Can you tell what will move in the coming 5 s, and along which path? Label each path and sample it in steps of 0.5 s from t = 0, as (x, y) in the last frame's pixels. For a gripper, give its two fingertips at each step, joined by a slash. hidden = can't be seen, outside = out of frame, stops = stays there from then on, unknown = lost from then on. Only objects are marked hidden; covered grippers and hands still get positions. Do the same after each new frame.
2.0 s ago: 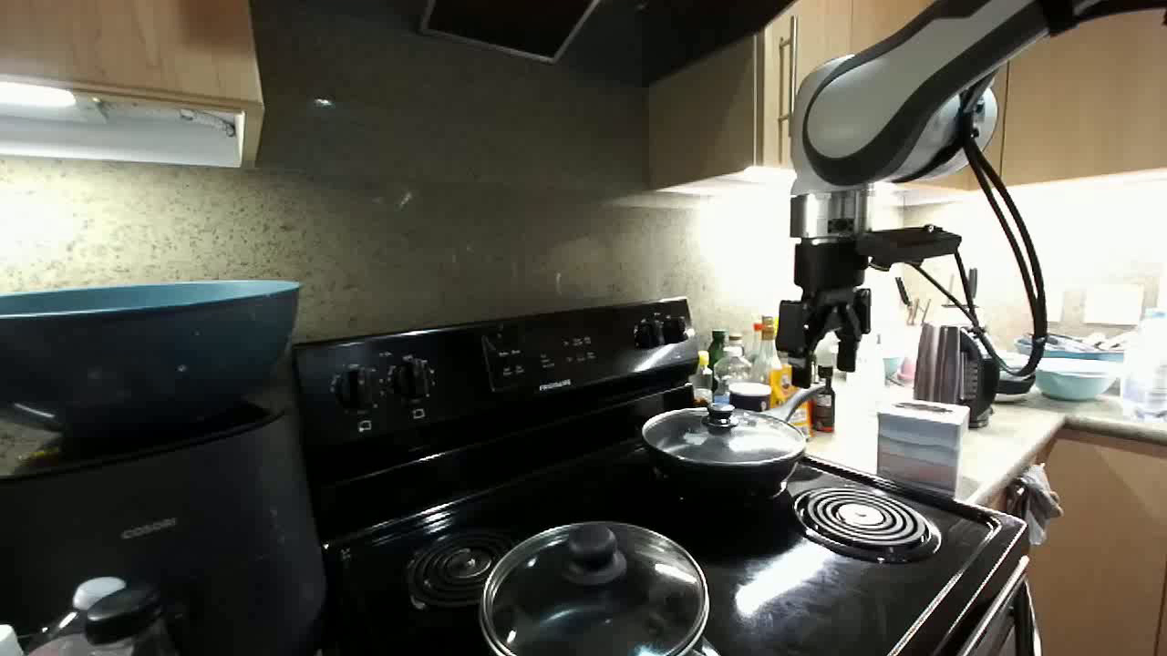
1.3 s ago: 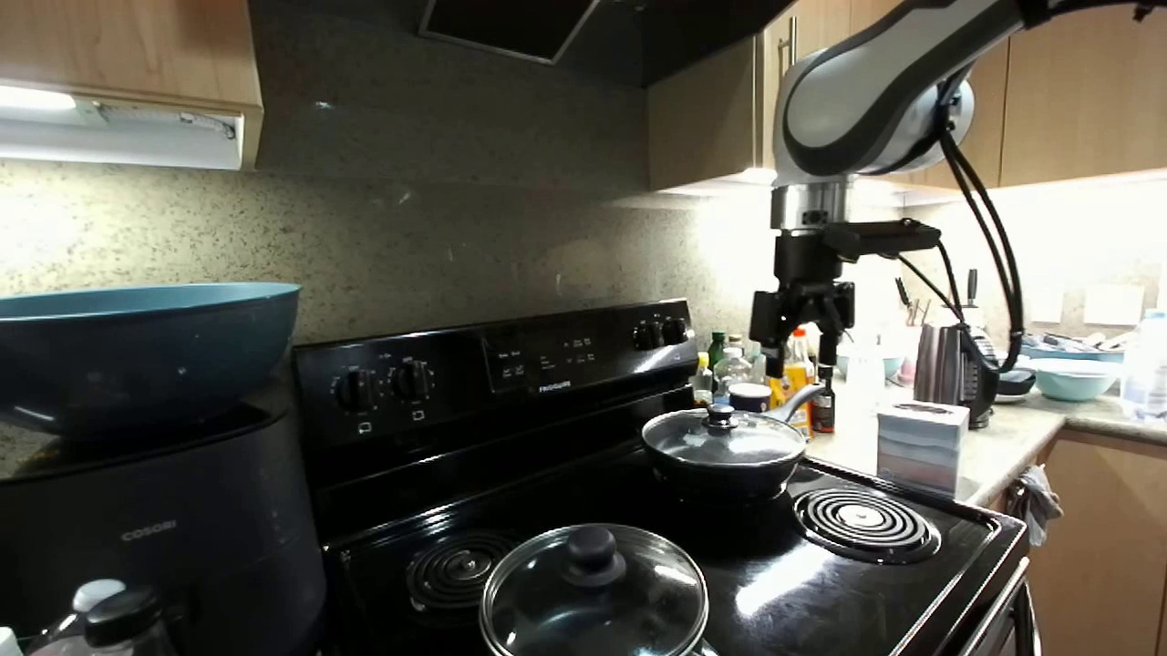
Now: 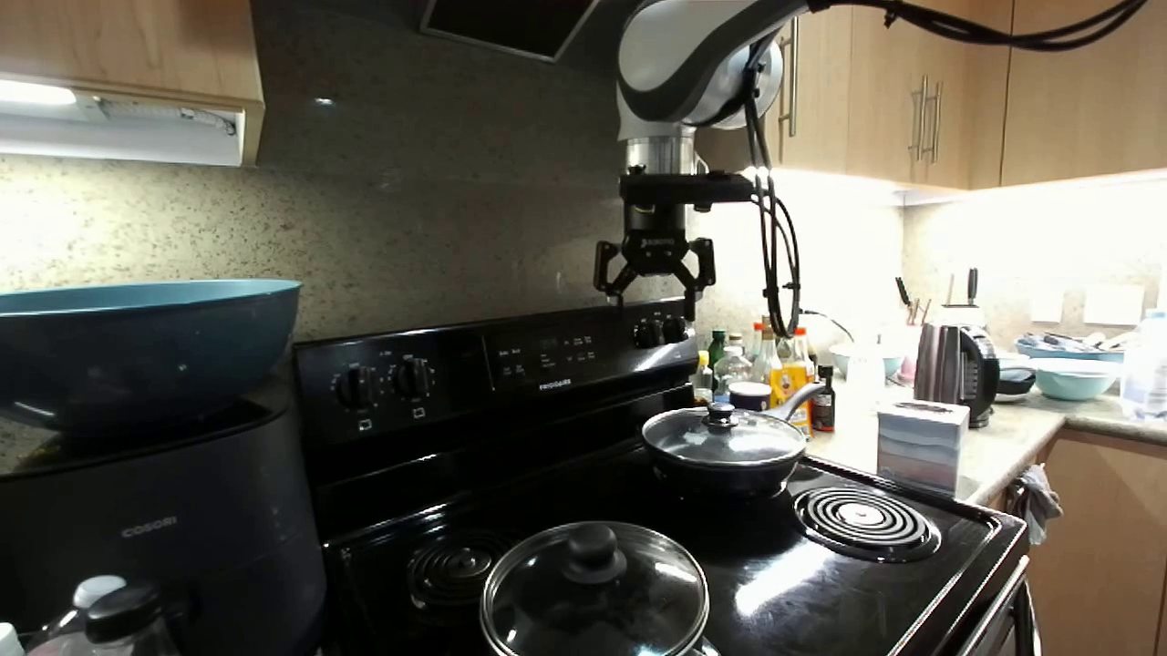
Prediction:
glass lid with black knob: (594, 592) (594, 592) (594, 592) (594, 592) (594, 592) (594, 592) (594, 592) (594, 592) (593, 591) (584, 583) (581, 567)
gripper: (686, 321)/(622, 325) (702, 318)/(637, 324) (714, 341)/(648, 354) (751, 357)/(682, 375) (750, 412)/(681, 440) (766, 476)/(702, 528) (762, 548)/(718, 626) (754, 637)/outside outside outside (738, 654)/(738, 654)

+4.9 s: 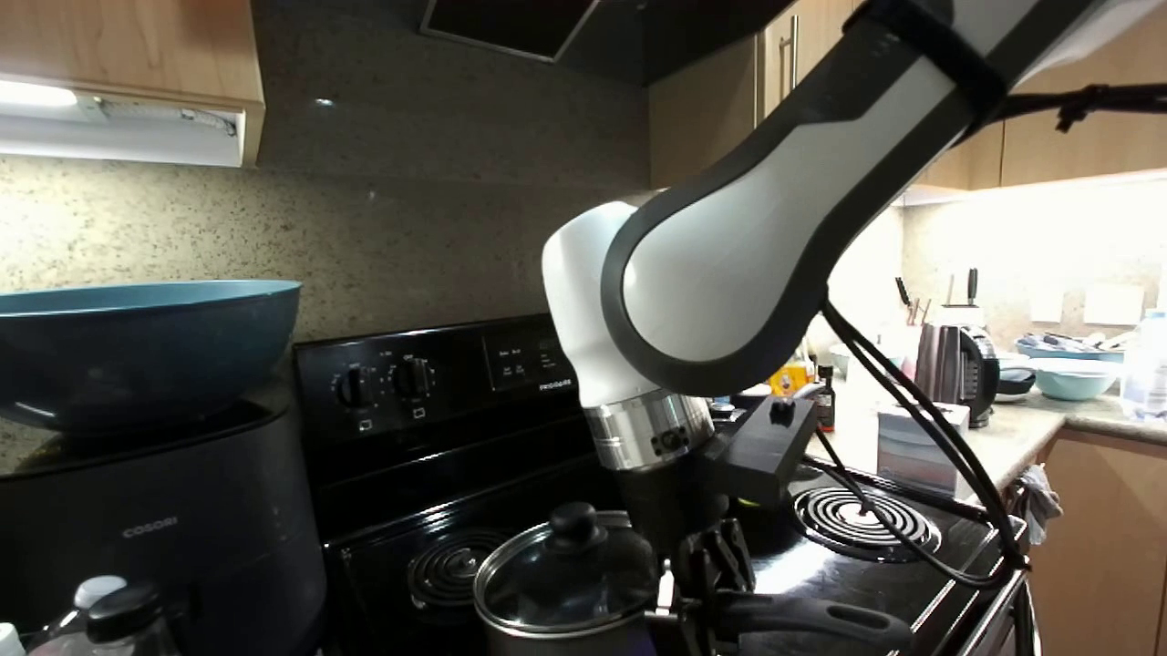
gray saucepan with long handle: (591, 620) (629, 599) (668, 579) (724, 561) (740, 565) (744, 570) (744, 570) (736, 563) (735, 559) (758, 565) (785, 551)
glass lid with black knob: (571, 572) (610, 554) (649, 536) (711, 520) (726, 523) (729, 526) (729, 527) (722, 519) (722, 516) (744, 520) (772, 506)
gripper: outside (762, 618)/(761, 619) (828, 601)/(827, 601) (892, 600)/(892, 600) (911, 616)/(911, 616) (920, 622)/(908, 640) (896, 598)/(862, 644) (844, 572)/(803, 616) (829, 585)/(806, 609) (851, 591)/(828, 615) (892, 584)/(862, 605)

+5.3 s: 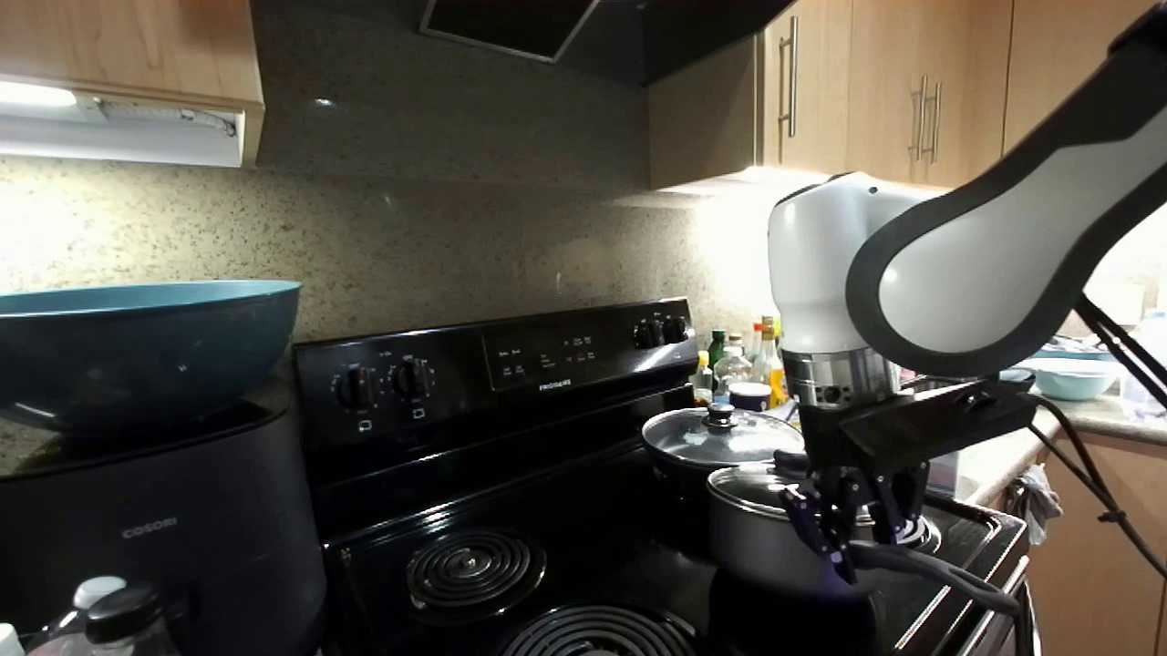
gray saucepan with long handle: (804, 536) (805, 524) (809, 514) (813, 524) (804, 563) (802, 581) stops
glass lid with black knob: (793, 490) (797, 475) (804, 462) (808, 475) (801, 522) (799, 538) (799, 538) (799, 538) (797, 538) stops
gripper: (886, 565)/(849, 578) (888, 568)/(851, 582) (871, 509)/(831, 518) (874, 506)/(834, 515) (836, 468)/(797, 477) (866, 445)/(821, 450) (847, 451)/(776, 457) (813, 448)/(728, 451) (816, 455)/(732, 455) (821, 484)/(739, 482) (804, 506)/(759, 504)

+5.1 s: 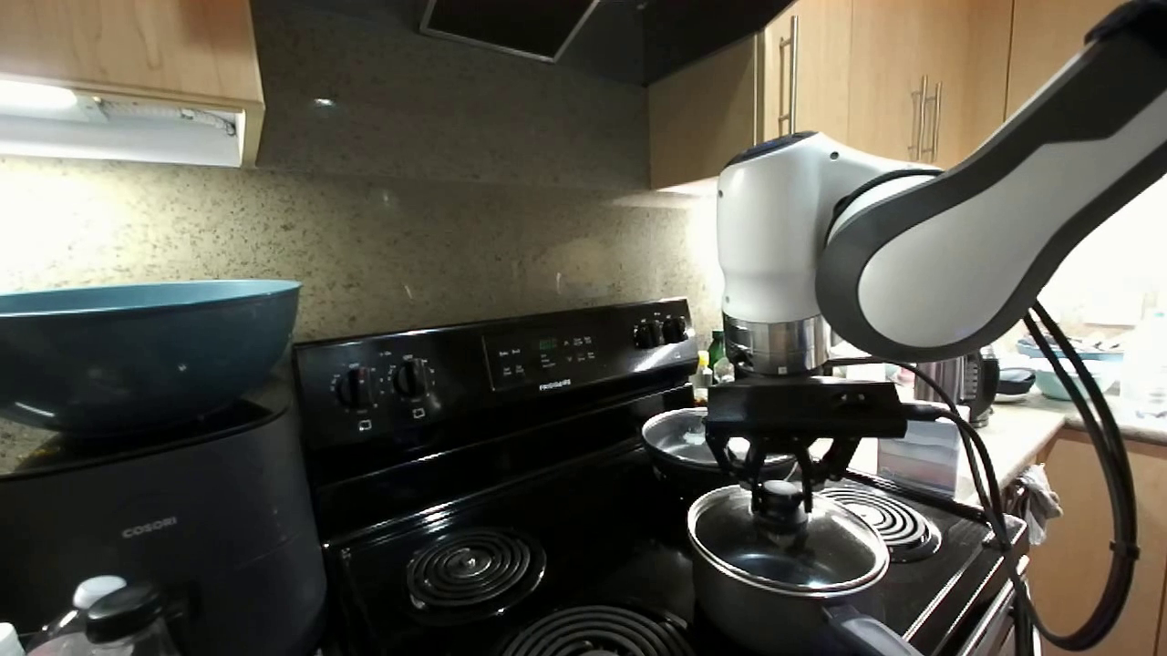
gray saucepan with long handle: (793, 581) (793, 581) (793, 581) (793, 581) (793, 581) (793, 581) (795, 580) (800, 575) (807, 571) stops
glass lid with black knob: (788, 538) (781, 532) (747, 521) (717, 545) (680, 575) (651, 607) (638, 634) (651, 634) (659, 632) stops
gripper: (804, 506)/(759, 504) (801, 504)/(757, 501) (768, 482)/(723, 482) (731, 513)/(684, 519) (714, 523)/(667, 529) (659, 579)/(608, 590) (664, 601)/(616, 610) (673, 600)/(626, 608) (679, 600)/(632, 607) (685, 600)/(642, 608) (686, 573)/(617, 583)

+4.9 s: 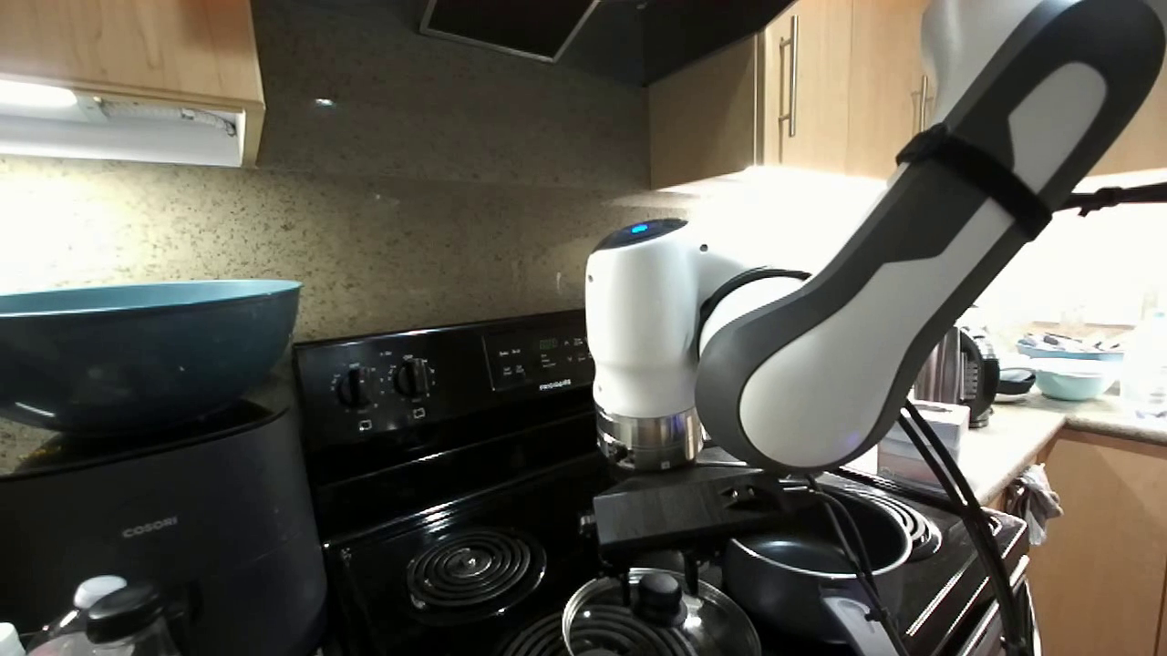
gray saucepan with long handle: (813, 569) (813, 569) (813, 569) (813, 569) (813, 569) (813, 569) (813, 569) (806, 563) (805, 546) (832, 528) (866, 515)
gripper: (688, 587)/(629, 597) (697, 507)/(611, 511) (810, 475)/(716, 471) (827, 477)/(732, 472) (894, 511)/(796, 497) (945, 527)/(845, 507) (939, 539)/(839, 523) (913, 561)/(850, 551) (899, 554)/(882, 551) (921, 522)/(912, 519) (955, 523)/(946, 520)

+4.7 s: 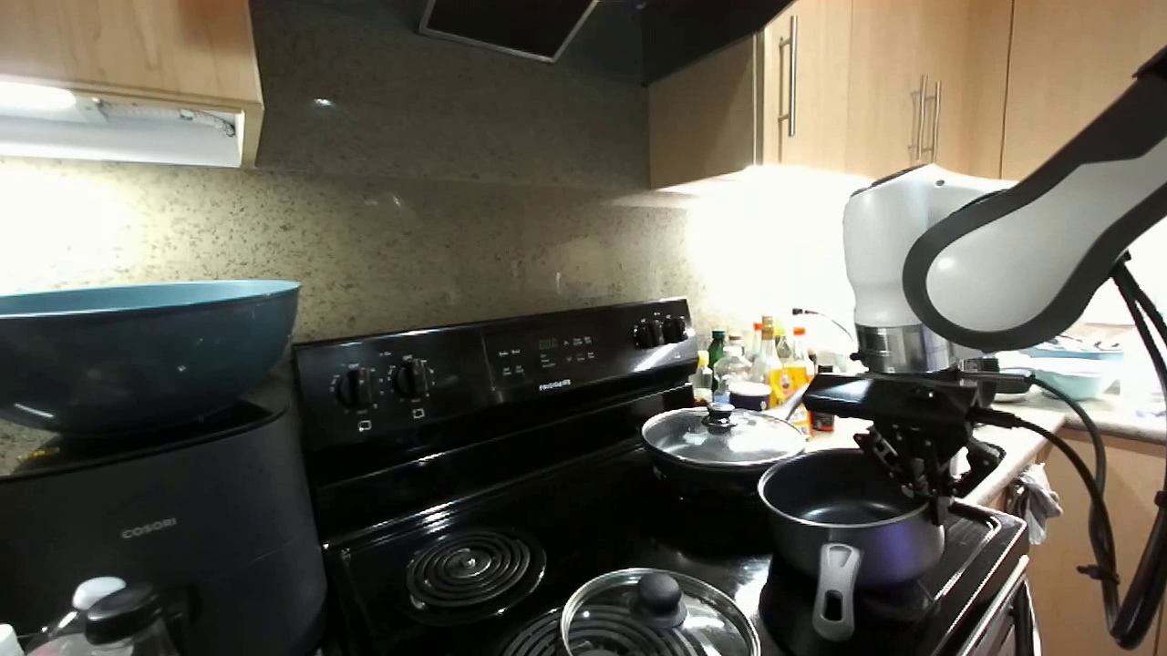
gray saucepan with long handle: (852, 521) (874, 511) (879, 504) stops
gripper: (938, 521)/(929, 518) (965, 519)/(956, 516) (964, 514)/(955, 511) (961, 509)/(952, 506) (951, 497)/(943, 494) (952, 493)/(942, 490) (1000, 528)/(952, 519) (983, 480)/(903, 467) (976, 451)/(884, 436) (958, 456)/(862, 441) (912, 460)/(815, 450)

